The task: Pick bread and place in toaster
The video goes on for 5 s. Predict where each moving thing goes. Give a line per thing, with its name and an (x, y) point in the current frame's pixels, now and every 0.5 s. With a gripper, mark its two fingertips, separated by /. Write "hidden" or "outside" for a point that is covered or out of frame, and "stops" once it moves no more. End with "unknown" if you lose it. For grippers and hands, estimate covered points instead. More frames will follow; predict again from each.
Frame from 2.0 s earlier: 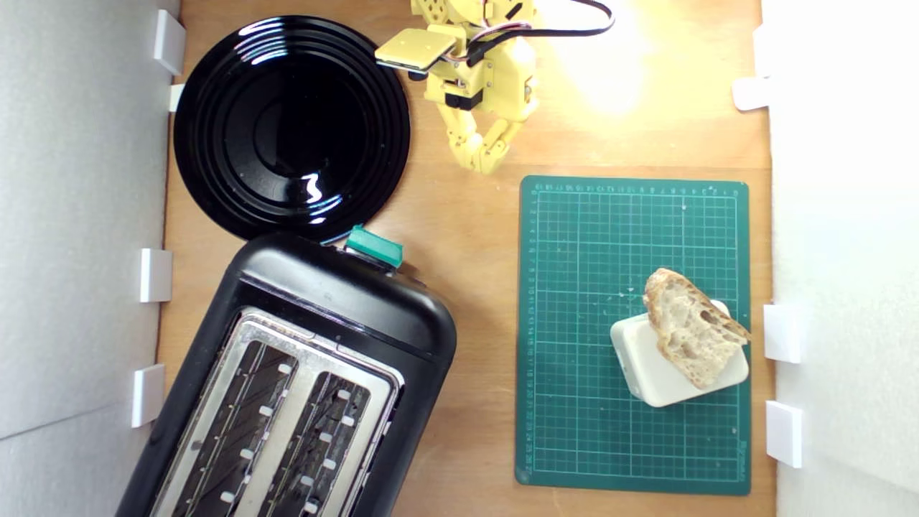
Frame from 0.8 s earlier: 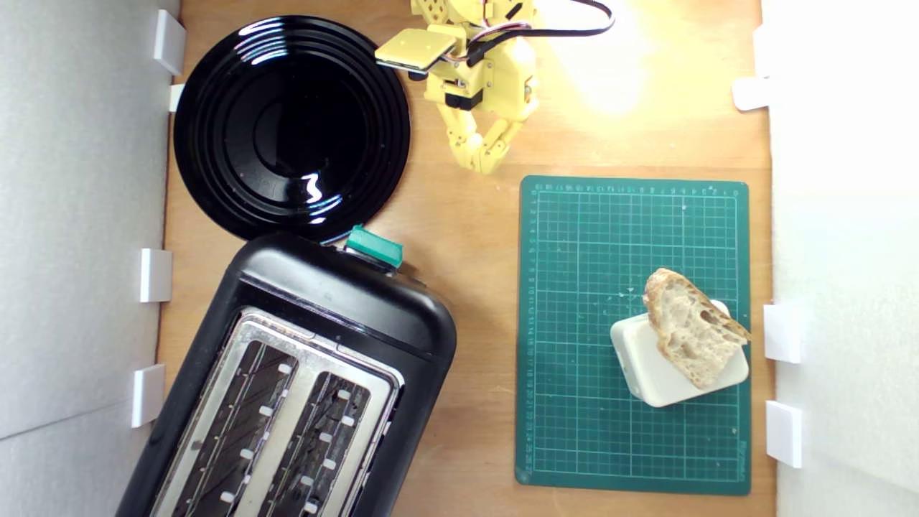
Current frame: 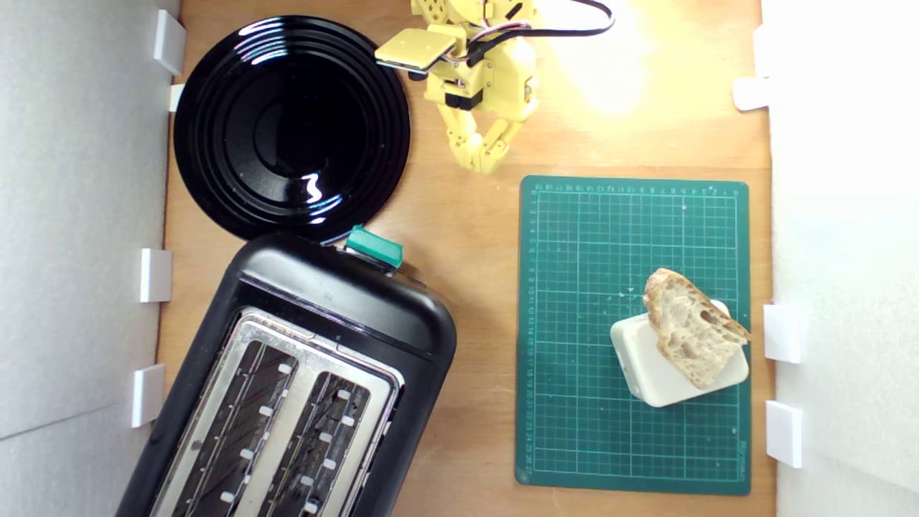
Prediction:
yellow robot gripper: (474, 168)/(485, 172) (474, 168)/(485, 172) (474, 168)/(485, 172) (474, 168)/(485, 172) (474, 168)/(485, 172) (477, 173)/(489, 176) (494, 207)/(506, 211) (526, 240)/(540, 245) (579, 236)/(593, 238) (606, 233)/(622, 234) (602, 251)/(633, 257)

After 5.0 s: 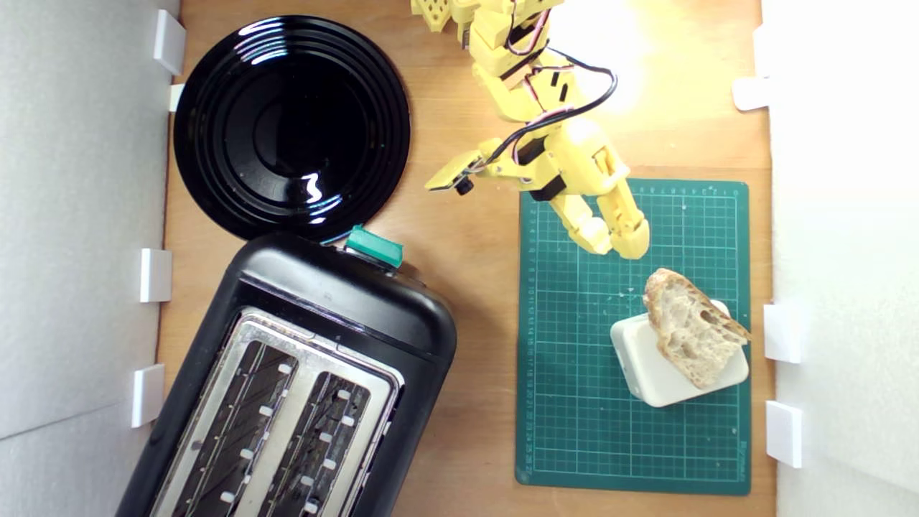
slice of bread: (695, 329) (695, 329) (695, 329) (695, 329) (695, 329) (695, 329) (695, 329) (694, 328) (692, 338) (688, 346) (702, 375)
yellow robot gripper: (602, 251)/(633, 257) (607, 254)/(650, 260) (617, 262)/(660, 267) (622, 269)/(665, 274) (626, 276)/(669, 280) (638, 284)/(681, 288) (637, 290)/(682, 295) (646, 296)/(696, 299) (652, 300)/(690, 302) (649, 304)/(683, 308) (652, 323)/(694, 327)

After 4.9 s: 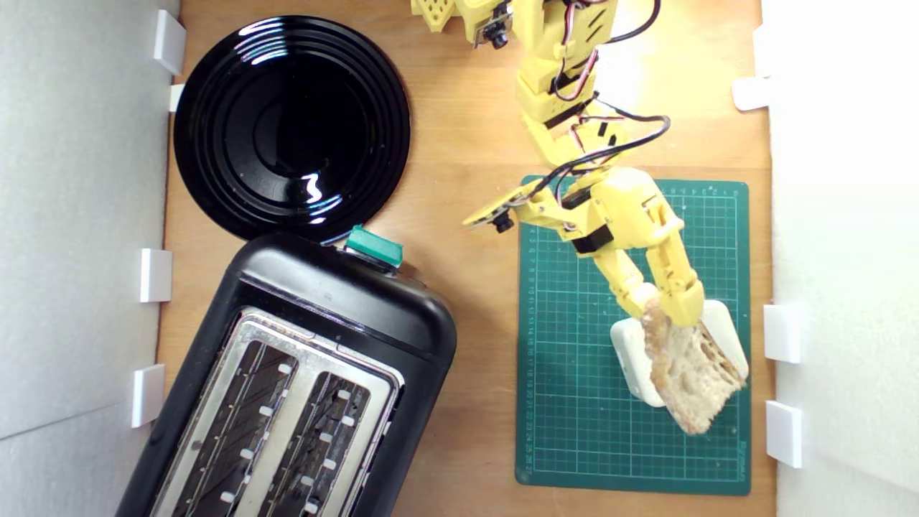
slice of bread: (691, 365) (747, 418) (651, 417) (534, 363) (435, 315) (315, 310) (247, 314) (242, 330) (233, 343) (240, 360) (238, 389)
yellow robot gripper: (648, 316)/(685, 325) (672, 353)/(731, 335) (588, 338)/(659, 331) (491, 287)/(556, 287) (402, 247)/(466, 253) (295, 239)/(357, 257) (238, 251)/(292, 279) (233, 267)/(285, 296) (225, 279)/(277, 310) (231, 300)/(280, 332) (231, 332)/(279, 360)

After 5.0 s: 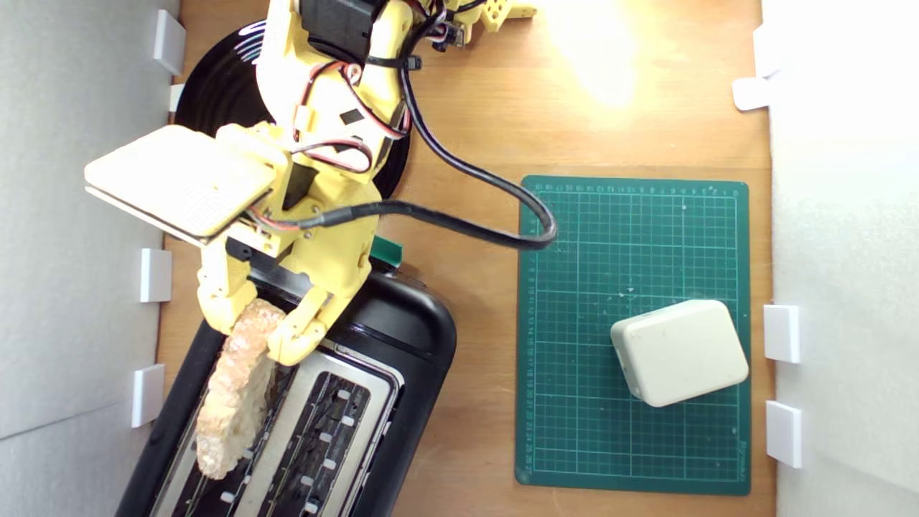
slice of bread: (238, 389) (237, 412) (241, 415) stops
yellow robot gripper: (231, 332)/(279, 360) (230, 356)/(277, 385) (221, 363)/(278, 399) (213, 323)/(289, 365) (328, 274)/(404, 300) (489, 229)/(548, 231) (498, 197)/(539, 199) (507, 165)/(529, 168) (506, 155)/(520, 158) (495, 158)/(508, 161) (485, 158)/(497, 162)

